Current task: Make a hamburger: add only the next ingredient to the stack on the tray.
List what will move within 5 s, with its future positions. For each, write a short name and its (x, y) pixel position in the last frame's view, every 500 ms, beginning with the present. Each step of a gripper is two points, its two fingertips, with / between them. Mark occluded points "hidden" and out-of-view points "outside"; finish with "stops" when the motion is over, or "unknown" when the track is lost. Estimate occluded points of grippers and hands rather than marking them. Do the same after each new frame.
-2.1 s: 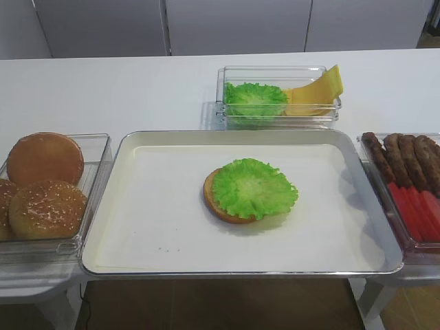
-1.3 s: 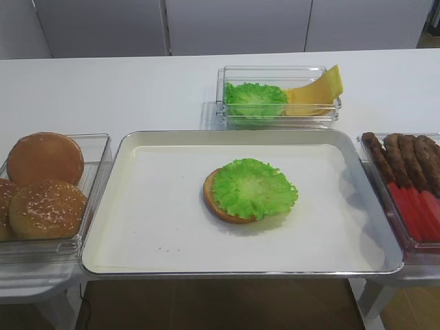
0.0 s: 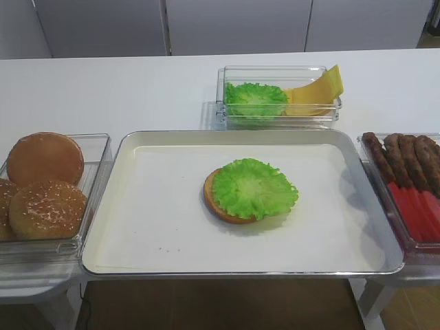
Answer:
red tomato slice: (406, 212) (406, 212) (406, 212) (406, 212) (406, 212) (406, 212) (406, 212) (406, 212) (405, 208) (405, 189) (398, 138)
robot's right gripper: outside outside outside (395, 187)/(435, 183) (378, 200)/(408, 194) (381, 199)/(403, 193) (390, 202)/(405, 198) (387, 205)/(404, 201) (397, 202)/(403, 201) (397, 180)/(403, 179) (392, 107)/(398, 106)

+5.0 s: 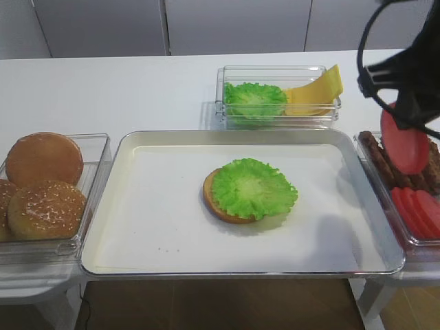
red tomato slice: (405, 139) (314, 124) (295, 135) (279, 148) (264, 161) (264, 163) (263, 164) (258, 165) (256, 166) (256, 166) (255, 170)
robot's right gripper: (396, 115)/(402, 114) (304, 109)/(309, 107) (262, 142)/(267, 140) (257, 148)/(261, 146) (253, 155)/(257, 153) (254, 152)/(258, 150) (258, 154)/(262, 152) (248, 151)/(252, 149) (248, 155)/(253, 153) (248, 156)/(252, 154) (245, 158)/(255, 153)

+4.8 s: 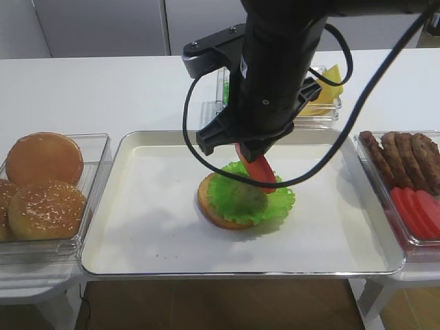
red tomato slice: (256, 166) (253, 174) (250, 181) (243, 188) (236, 194) stops
robot's right gripper: (247, 157)/(253, 154) (239, 162)/(255, 153) (229, 171)/(259, 157) (223, 177)/(259, 160) (279, 127)/(316, 119) (426, 86)/outside outside outside stops

